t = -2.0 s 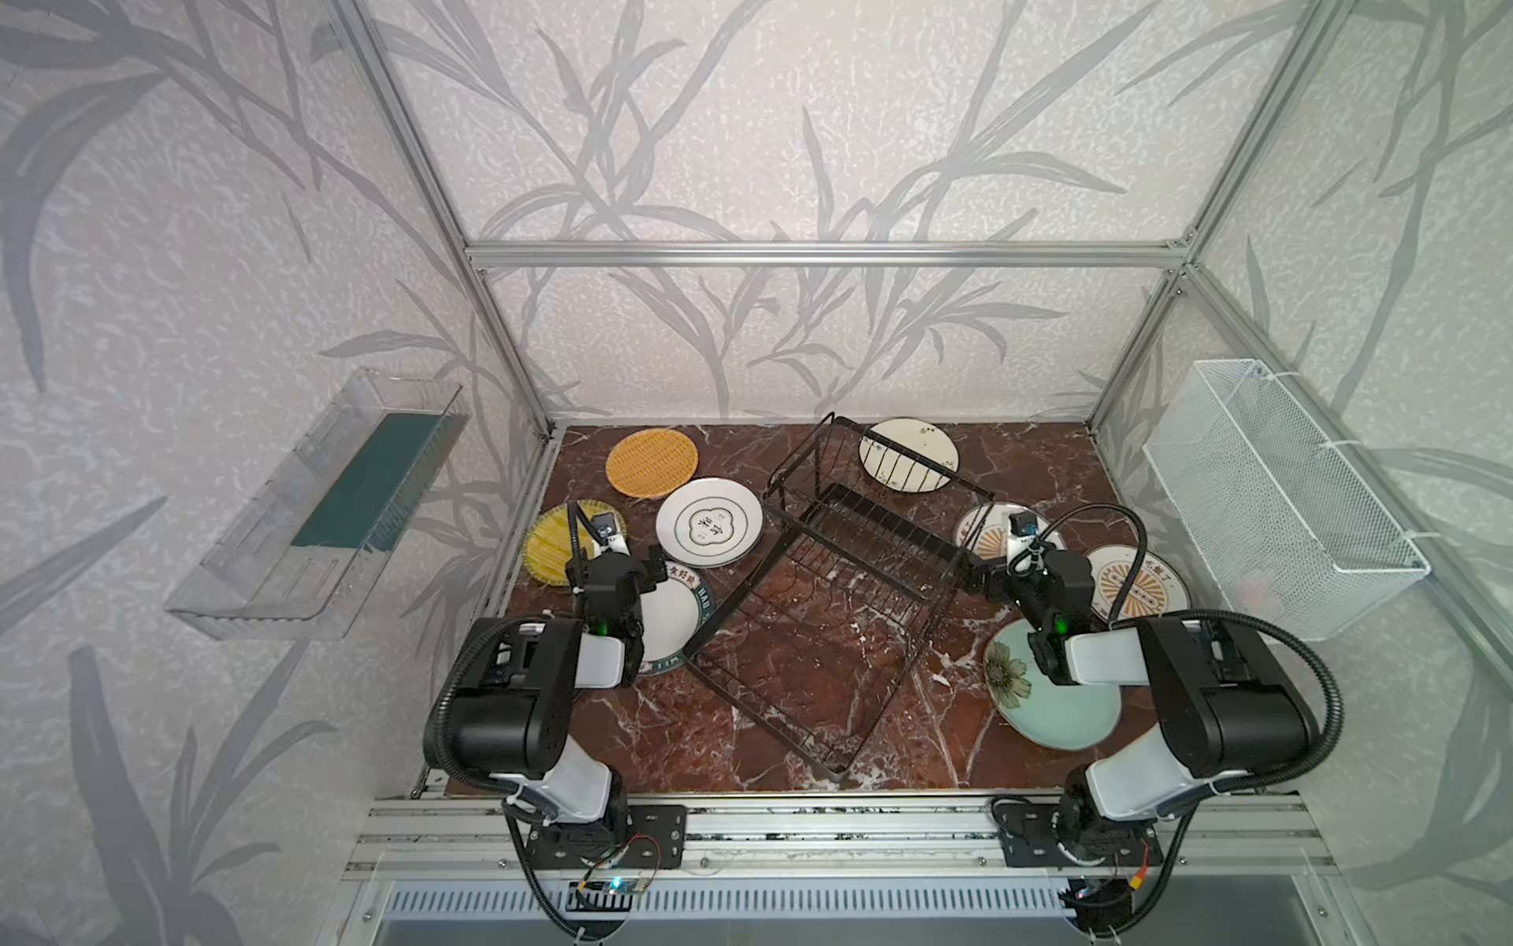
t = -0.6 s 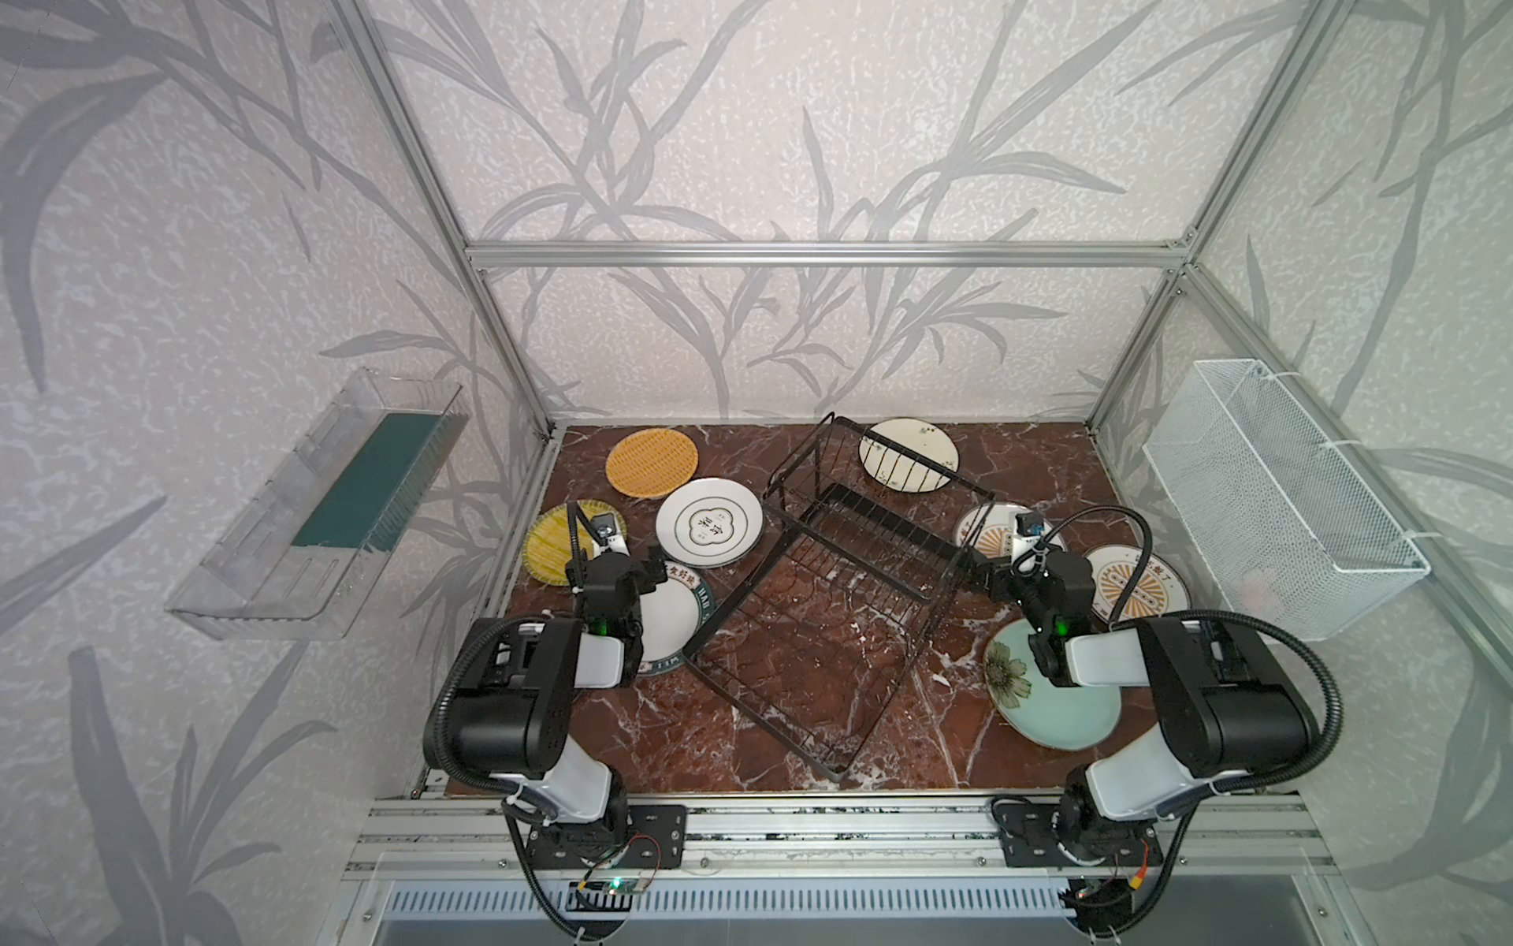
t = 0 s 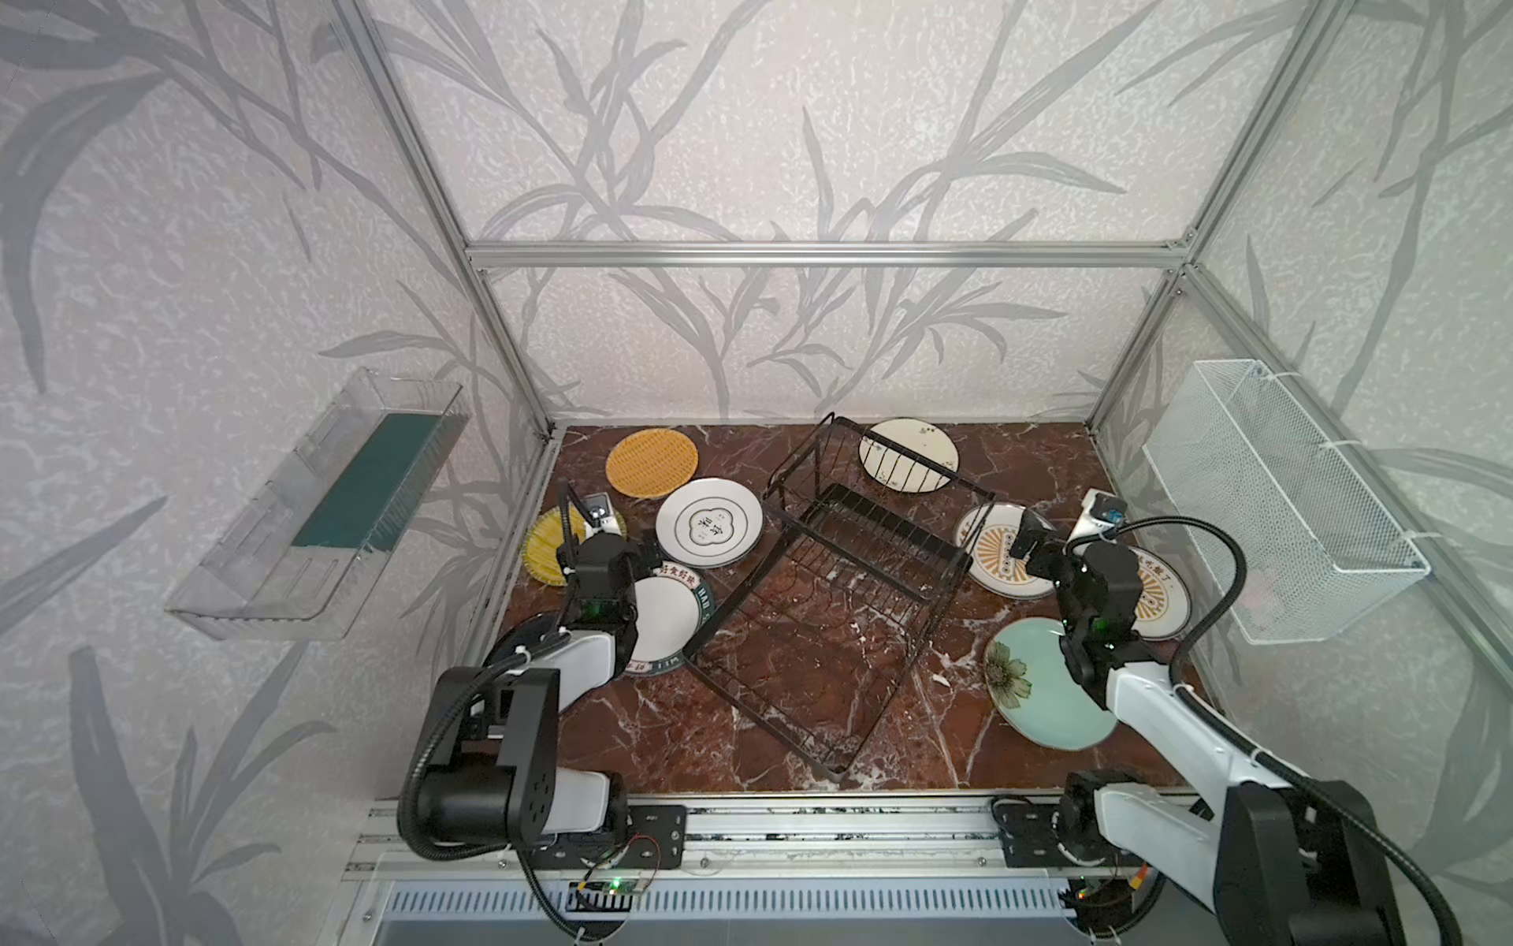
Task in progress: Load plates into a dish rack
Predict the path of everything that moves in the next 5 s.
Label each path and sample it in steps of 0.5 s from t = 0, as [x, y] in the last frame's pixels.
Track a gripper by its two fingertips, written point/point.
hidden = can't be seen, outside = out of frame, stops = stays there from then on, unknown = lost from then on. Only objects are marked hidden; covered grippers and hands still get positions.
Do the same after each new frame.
white plate with orange sunburst: [1009, 549] [1009, 549] [1009, 549] [1009, 549] [1009, 547] [1007, 537] [1010, 522] [1027, 473] [1011, 429] [967, 402] [923, 375]
robot's left gripper: [576, 537]/[637, 524] [599, 510]/[652, 481] [668, 528]/[712, 507] [683, 527]/[725, 510] [683, 522]/[725, 506] [681, 517]/[723, 501] [677, 514]/[720, 496] [658, 488]/[707, 467] [666, 419]/[727, 412] [809, 382]/[860, 435] [892, 395]/[910, 434]
robot's right gripper: [1026, 512]/[1088, 528] [1034, 527]/[1075, 564] [1052, 552]/[1077, 589] [1048, 564]/[1064, 592] [1047, 560]/[1055, 578] [1046, 562]/[1047, 565] [1047, 551]/[1048, 555] [1077, 492]/[1079, 496] [1098, 421]/[1101, 425] [1059, 362]/[1062, 366] [972, 369]/[976, 372]

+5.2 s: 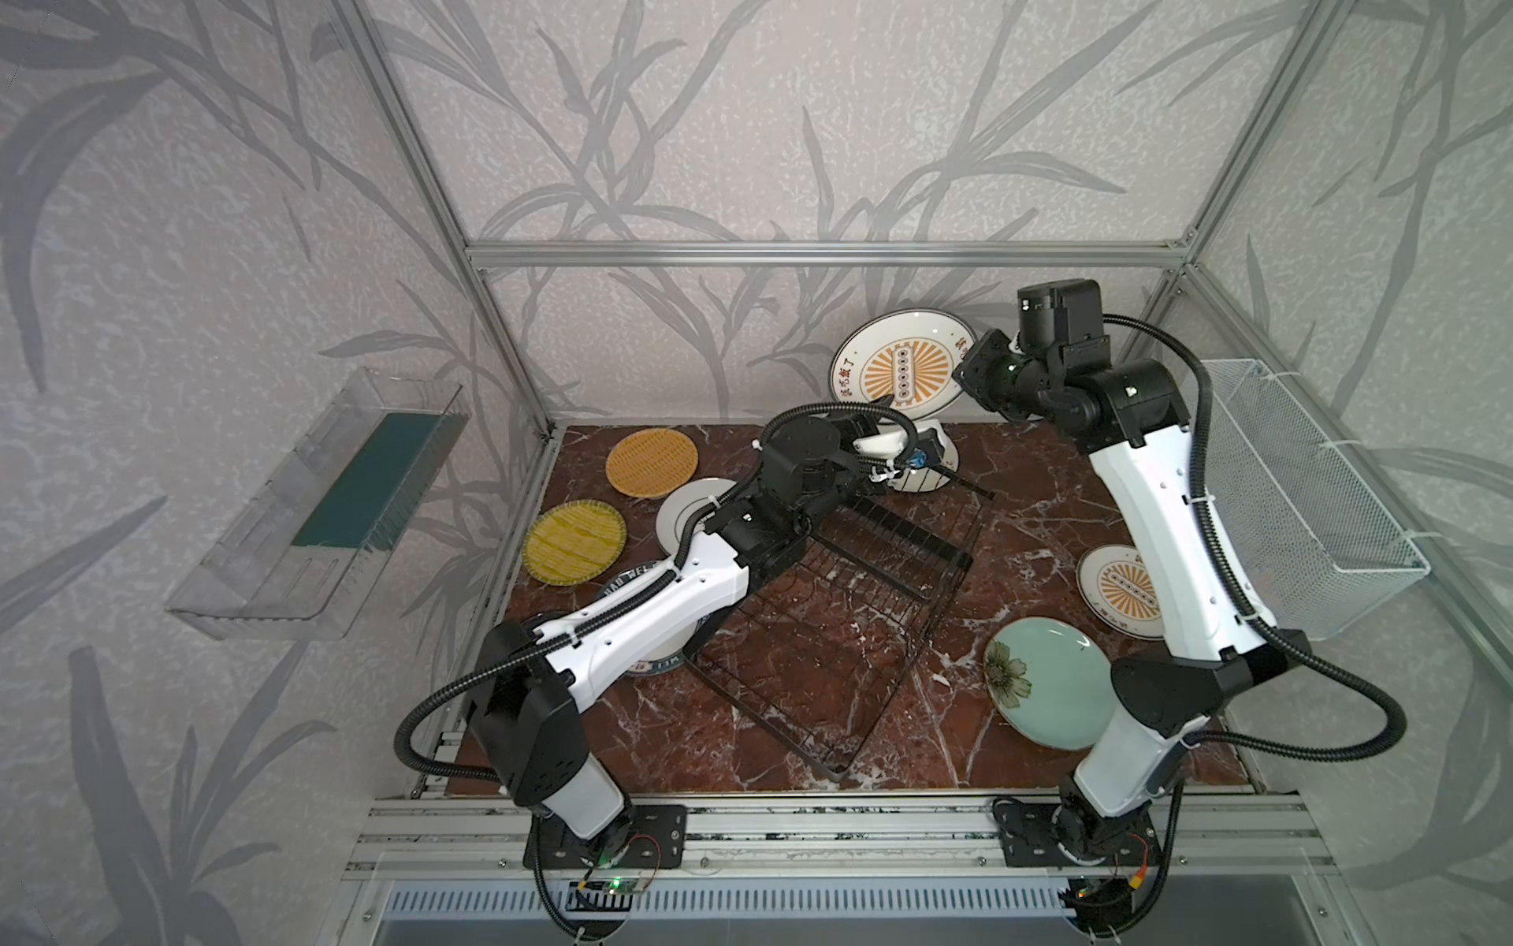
white plate with orange sunburst: [905, 364] [896, 378] [894, 385] [892, 391] [878, 379] [799, 338] [844, 401] [895, 435] [939, 456] [940, 474] [942, 486]
robot's left gripper: [893, 397]/[908, 432] [896, 408]/[908, 434] [904, 420]/[908, 430] [904, 430]/[906, 436] [894, 406]/[898, 412] [810, 367]/[817, 370] [841, 396]/[844, 397] [902, 415]/[905, 416] [938, 437]/[941, 439] [943, 459]/[946, 460] [949, 465]/[952, 467]
robot's right gripper: [962, 367]/[966, 371] [951, 380]/[954, 383] [953, 386]/[957, 390] [938, 376]/[956, 392] [932, 329]/[983, 363] [995, 363]/[1034, 394] [993, 427]/[1031, 458] [1002, 439]/[1039, 470] [1002, 444]/[1034, 476] [1001, 446]/[1029, 481] [998, 452]/[1025, 486]

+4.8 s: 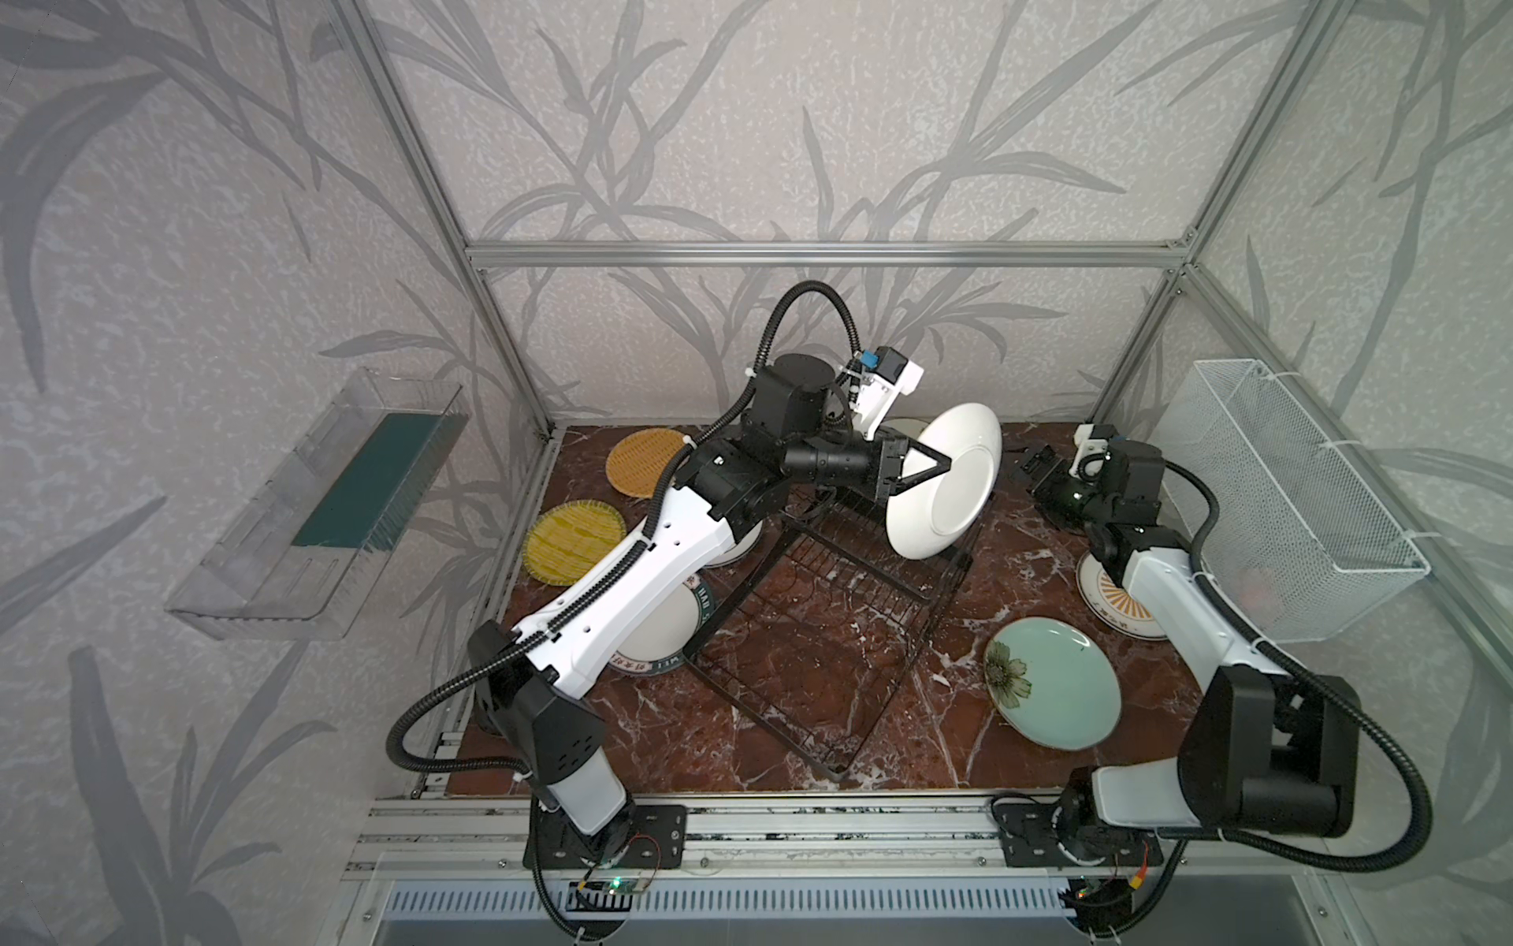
robot's left gripper: [948, 463]/[951, 464] [949, 478]/[953, 479] [951, 484]/[955, 486] [955, 456]/[959, 458] [959, 456]/[963, 457] [954, 470]/[957, 471] [946, 473]/[950, 474] [952, 455]/[956, 456] [952, 474]/[956, 475] [952, 481]/[956, 482] [954, 492]/[958, 494]

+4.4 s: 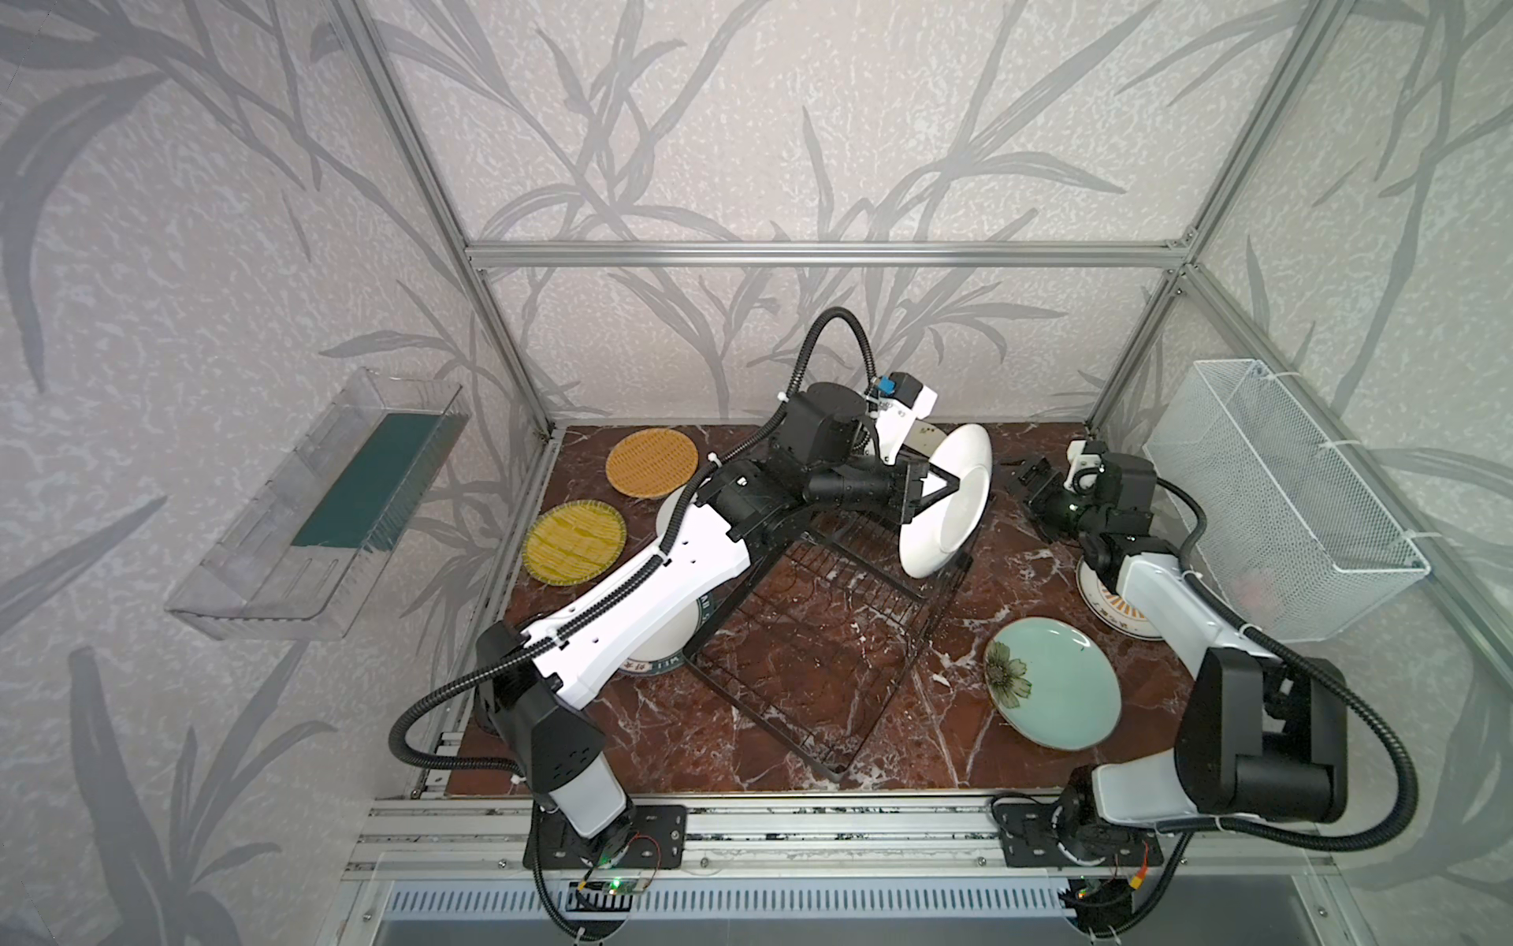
cream floral plate: [908, 454] [908, 454] [908, 454] [908, 454] [908, 454] [908, 454] [908, 454] [908, 454] [904, 452] [916, 429] [932, 400]
robot's left gripper: [952, 480]/[956, 481] [954, 487]/[958, 489] [955, 493]/[960, 495] [949, 491]/[970, 503] [935, 462]/[977, 487] [833, 426]/[887, 449] [789, 447]/[841, 457] [788, 446]/[839, 456] [785, 442]/[835, 453] [777, 443]/[828, 455] [774, 452]/[826, 463]
robot's right gripper: [994, 464]/[1018, 500] [993, 465]/[1017, 501] [992, 465]/[1016, 501] [991, 467]/[1015, 503] [988, 471]/[1012, 507] [961, 461]/[983, 493] [936, 462]/[953, 488] [935, 463]/[945, 482] [933, 464]/[938, 474] [936, 468]/[937, 471] [952, 459]/[953, 462]

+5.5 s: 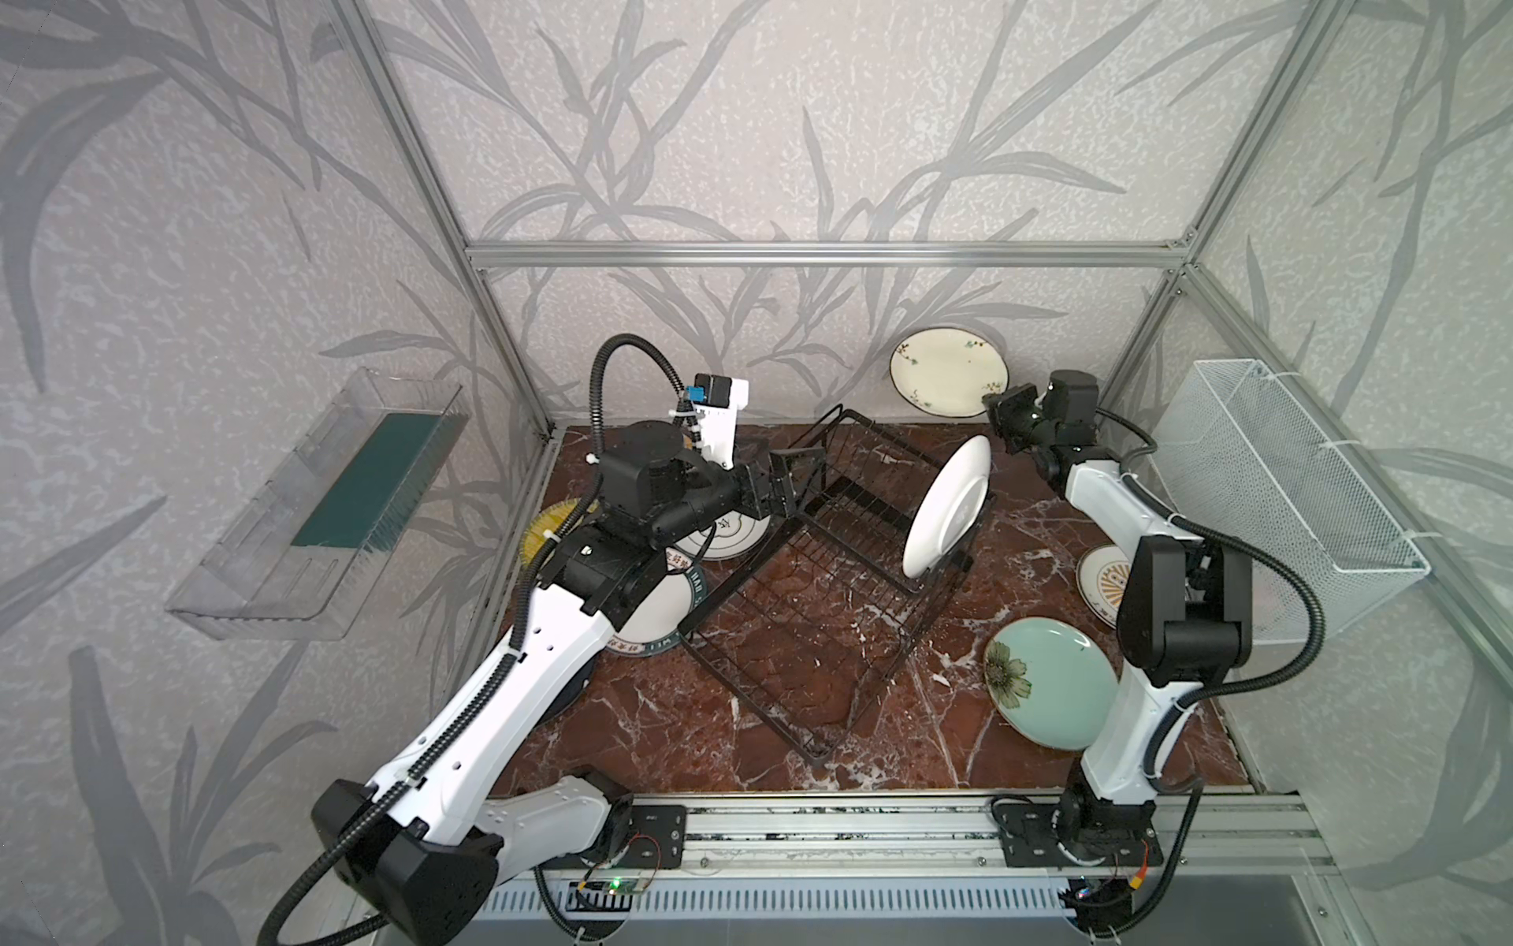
cream floral plate: [948, 371] [906, 362] [864, 353] [828, 347] [820, 357] [815, 365] [822, 372] [830, 378] [797, 367] [839, 423] [881, 428]
robot's left gripper: [767, 440]/[821, 452] [772, 424]/[828, 439] [765, 378]/[827, 428] [819, 391]/[843, 435] [821, 385]/[838, 419] [826, 383]/[833, 400] [832, 387]/[835, 395] [848, 404]/[852, 412] [788, 388]/[799, 395] [832, 399]/[838, 399] [867, 393]/[871, 393]
robot's right gripper: [985, 395]/[985, 398] [996, 334]/[997, 338] [946, 305]/[948, 309] [884, 352]/[886, 356] [871, 357]/[874, 361] [866, 368]/[869, 372] [860, 352]/[868, 362] [900, 248]/[923, 291] [977, 320]/[1003, 359] [1022, 402]/[1050, 437] [1009, 451]/[1037, 489]

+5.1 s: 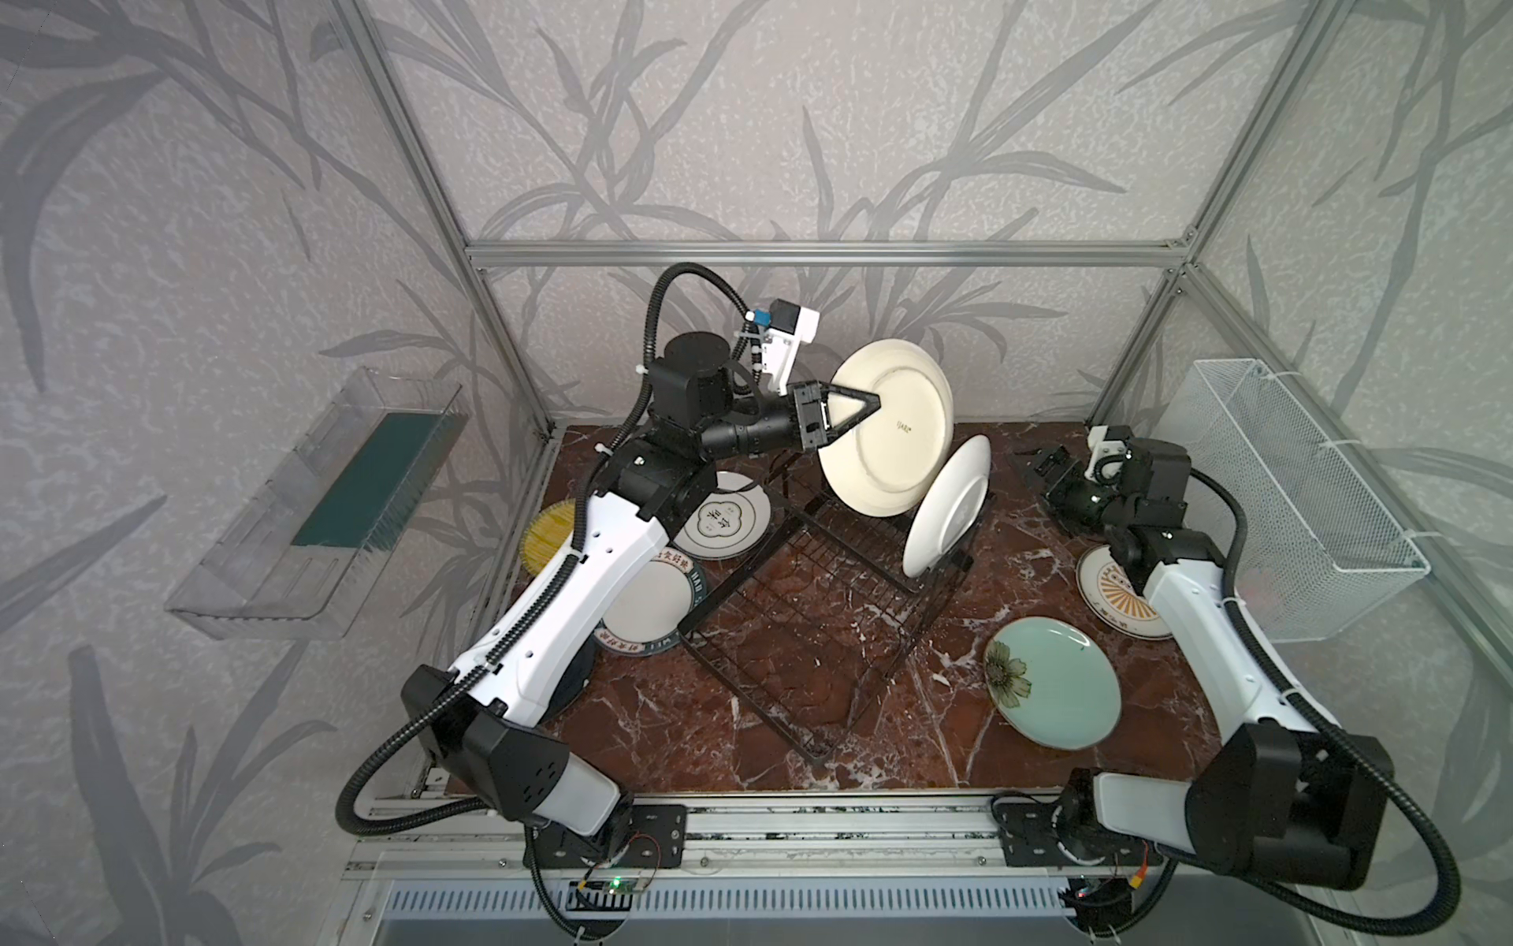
cream floral plate: [886, 428] [898, 473] [908, 490] [914, 492] [920, 495] [932, 500] stops
robot's left gripper: [875, 401]/[879, 401] [900, 453]/[905, 454] [906, 467]/[911, 468] [917, 471]/[922, 474] [927, 476]/[933, 480] [924, 482]/[937, 493] [919, 477]/[937, 492] [886, 431]/[932, 464] [730, 476]/[785, 487] [710, 560]/[754, 567] [716, 580]/[741, 586]
robot's right gripper: [1008, 454]/[1035, 492] [1005, 453]/[1029, 492] [1002, 453]/[1024, 492] [999, 458]/[1019, 497] [996, 462]/[1016, 501] [995, 464]/[1014, 503] [996, 465]/[1016, 504] [1009, 488]/[1037, 529] [977, 559]/[996, 581] [958, 577]/[976, 597] [957, 577]/[967, 591]

